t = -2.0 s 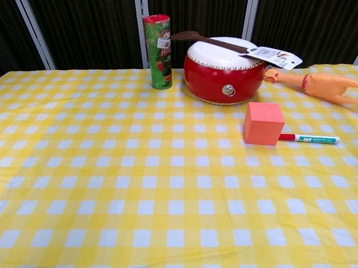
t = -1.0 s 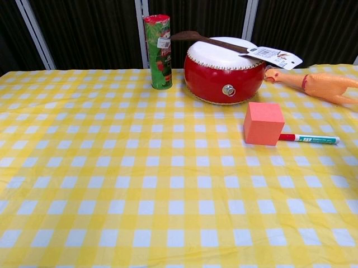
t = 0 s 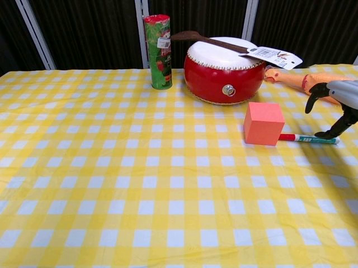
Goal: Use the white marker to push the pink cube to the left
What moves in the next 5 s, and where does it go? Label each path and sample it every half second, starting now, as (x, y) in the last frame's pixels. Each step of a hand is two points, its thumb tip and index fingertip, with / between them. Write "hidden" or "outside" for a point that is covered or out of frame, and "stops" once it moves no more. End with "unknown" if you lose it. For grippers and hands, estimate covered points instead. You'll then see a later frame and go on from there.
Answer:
pink cube: (263, 123) (263, 123) (263, 123) (263, 123) (262, 123) (262, 123) (260, 123) (250, 121) (257, 123) (259, 124) (259, 125)
white marker with red cap: (309, 138) (309, 138) (309, 138) (309, 138) (309, 135) (319, 121) (309, 120) (294, 119) (305, 116) (311, 114) (318, 117)
silver and black robot hand: (316, 135)/(307, 112) (319, 138)/(312, 118) (312, 139)/(308, 122) (311, 145)/(309, 132) (309, 138)/(310, 130) (322, 125)/(323, 117) (310, 123)/(311, 116) (297, 124)/(298, 115) (308, 120)/(309, 112) (314, 118)/(315, 110) (321, 121)/(322, 113)

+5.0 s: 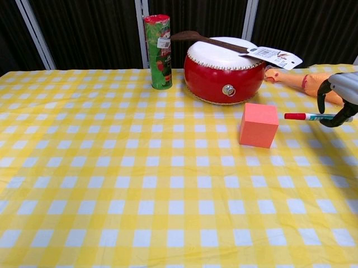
pink cube: (259, 125) (259, 125) (241, 127) (220, 131) (213, 133) (213, 133) (213, 133) (200, 130) (188, 129) (182, 129) (179, 130)
white marker with red cap: (318, 117) (309, 121) (289, 125) (268, 130) (272, 129) (283, 133) (271, 133) (252, 132) (237, 136) (225, 138) (221, 138)
silver and black robot hand: (321, 121)/(322, 113) (310, 125)/(312, 116) (290, 128)/(291, 119) (272, 134)/(272, 125) (276, 133)/(277, 124) (286, 137)/(288, 128) (274, 137)/(275, 128) (254, 136)/(256, 127) (239, 139)/(241, 131) (228, 142)/(230, 133) (224, 142)/(226, 133)

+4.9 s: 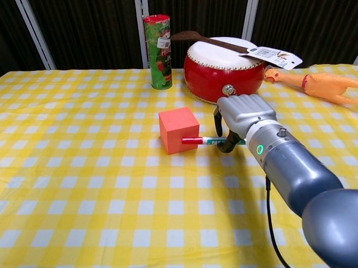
pink cube: (179, 130) (179, 130) (179, 130) (179, 130) (167, 131) (156, 130) (146, 129) (142, 128) stops
white marker with red cap: (215, 141) (245, 126) (255, 119) (243, 123) (217, 131) (201, 133) (187, 133) (181, 131) (200, 123) (269, 112) (293, 126)
silver and black robot hand: (219, 145)/(220, 136) (247, 131)/(249, 121) (257, 124)/(258, 114) (245, 128)/(247, 118) (221, 135)/(221, 126) (205, 137)/(206, 128) (191, 137)/(192, 128) (185, 135)/(186, 126) (206, 127)/(205, 117) (274, 117)/(274, 107) (298, 130)/(298, 121)

